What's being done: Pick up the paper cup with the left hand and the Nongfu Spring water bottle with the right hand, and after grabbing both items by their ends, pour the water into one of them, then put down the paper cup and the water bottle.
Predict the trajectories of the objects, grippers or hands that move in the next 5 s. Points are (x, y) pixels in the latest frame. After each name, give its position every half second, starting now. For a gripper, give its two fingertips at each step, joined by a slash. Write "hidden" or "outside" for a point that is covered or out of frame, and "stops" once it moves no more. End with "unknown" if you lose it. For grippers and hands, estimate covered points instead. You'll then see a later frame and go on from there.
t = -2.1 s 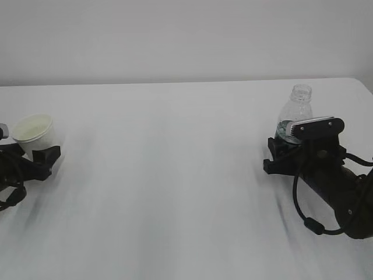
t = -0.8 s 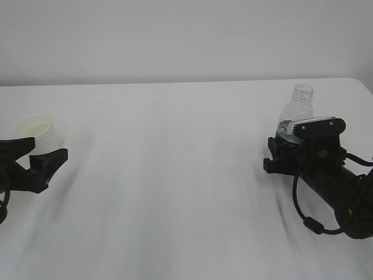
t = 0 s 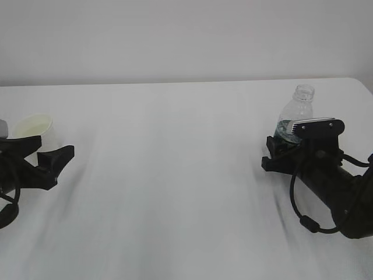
robot's left gripper: (42, 142)/(69, 150) (42, 142)/(69, 149) (42, 142)/(68, 149) (37, 140)/(64, 146) (20, 127)/(50, 134) outside/(22, 102) outside outside outside outside outside
robot's right gripper: (270, 143)/(291, 140) (263, 145)/(291, 140) (268, 144)/(297, 139) (275, 151)/(306, 145) (283, 150)/(316, 144) (290, 135)/(323, 129) (298, 130)/(332, 124) (305, 128)/(341, 122) (316, 132)/(353, 126) (333, 135)/(372, 129) (351, 138)/outside

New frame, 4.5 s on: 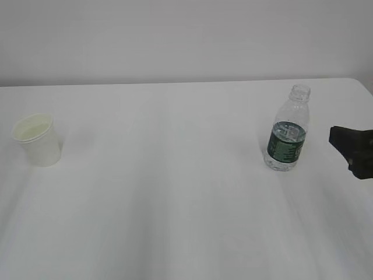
robot's right gripper: (333, 135)/(372, 128) (350, 138)/outside outside outside outside outside outside outside outside stops

